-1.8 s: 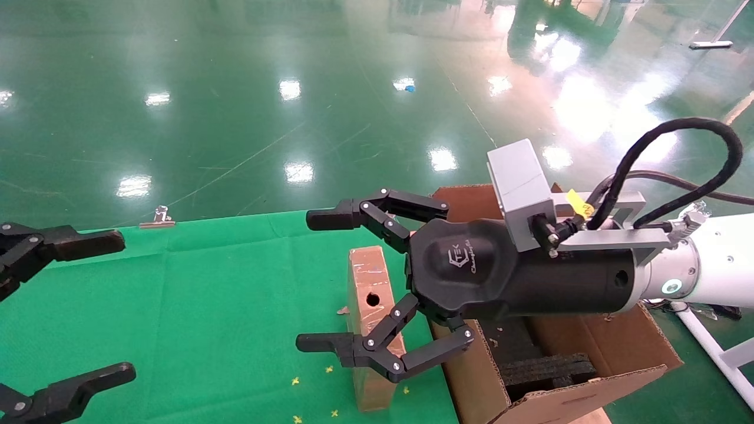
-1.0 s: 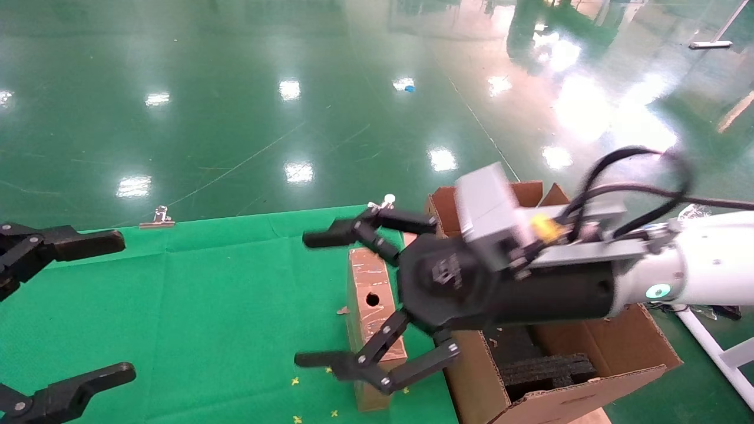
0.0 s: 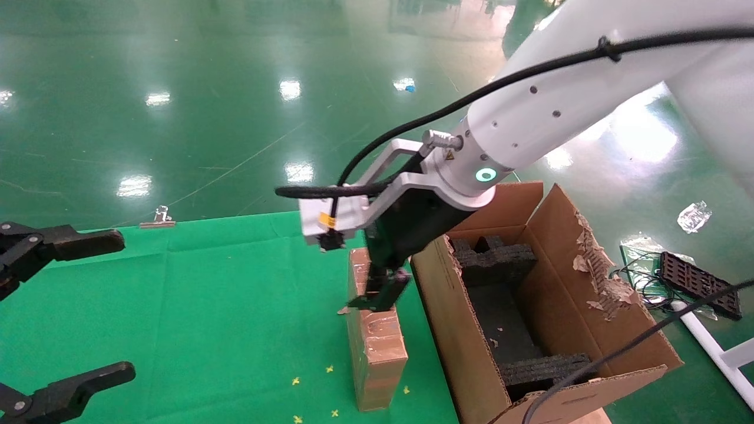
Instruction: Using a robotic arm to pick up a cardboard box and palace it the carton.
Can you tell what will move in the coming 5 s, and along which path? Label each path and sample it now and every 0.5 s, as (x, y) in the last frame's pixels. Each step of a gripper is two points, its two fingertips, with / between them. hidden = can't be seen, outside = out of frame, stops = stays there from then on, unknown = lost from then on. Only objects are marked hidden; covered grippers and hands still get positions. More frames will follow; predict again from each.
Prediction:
small brown cardboard box: (376, 330) (376, 330) (376, 330) (376, 330) (379, 329) (382, 329) (391, 306) (426, 196) (467, 123) (537, 202) (580, 264)
robot's left gripper: outside/(27, 298) outside/(27, 298) outside/(27, 298) outside/(27, 298) outside/(27, 298) outside/(28, 299) (46, 411)/(41, 307) (62, 377)/(58, 326) (66, 356)/(65, 343) stops
robot's right gripper: (356, 318)/(345, 261) (392, 332)/(380, 276) (388, 323)/(399, 272) (360, 324)/(395, 292) (354, 332)/(391, 303) (363, 338)/(396, 309) (375, 340)/(399, 317) (389, 254)/(399, 245) (486, 143)/(494, 140) (568, 206)/(577, 204) (581, 259)/(590, 257)

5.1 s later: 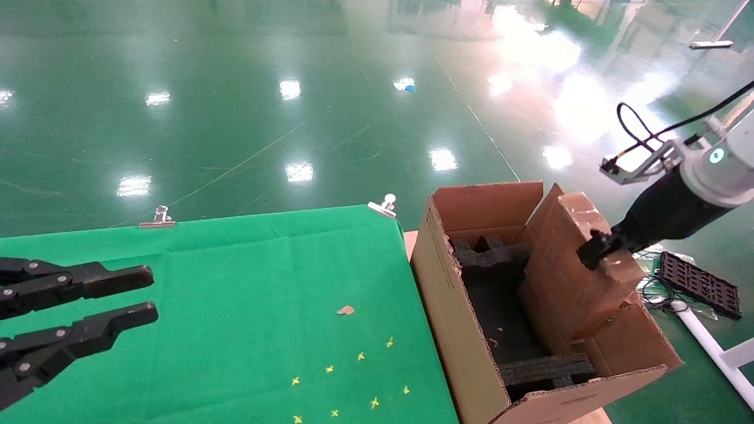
small brown cardboard box: (581, 271) (574, 288) (564, 292) (557, 291) (557, 297) (541, 325) stops
robot's left gripper: (65, 360)/(64, 340) (58, 388)/(54, 319) (41, 418)/(36, 303) outside/(27, 298) stops
robot's right gripper: (582, 265)/(591, 263) (579, 287)/(587, 285) (566, 293)/(573, 292) (560, 291)/(567, 289) (558, 297)/(572, 294) (546, 277)/(573, 268) (530, 193)/(566, 180) (502, 148)/(537, 134) (413, 188)/(439, 169) (350, 226)/(370, 194) (317, 274)/(330, 216)

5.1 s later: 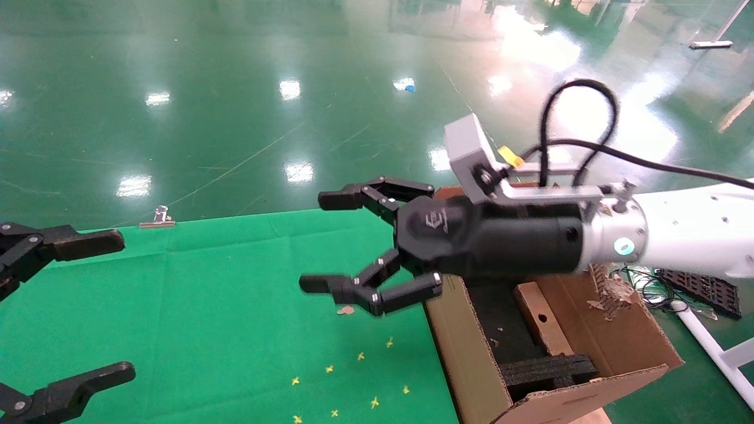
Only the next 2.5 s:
robot's right gripper: (314, 288)/(325, 222) (315, 356)/(317, 254) (315, 351)/(317, 251) (314, 346)/(318, 249) stops

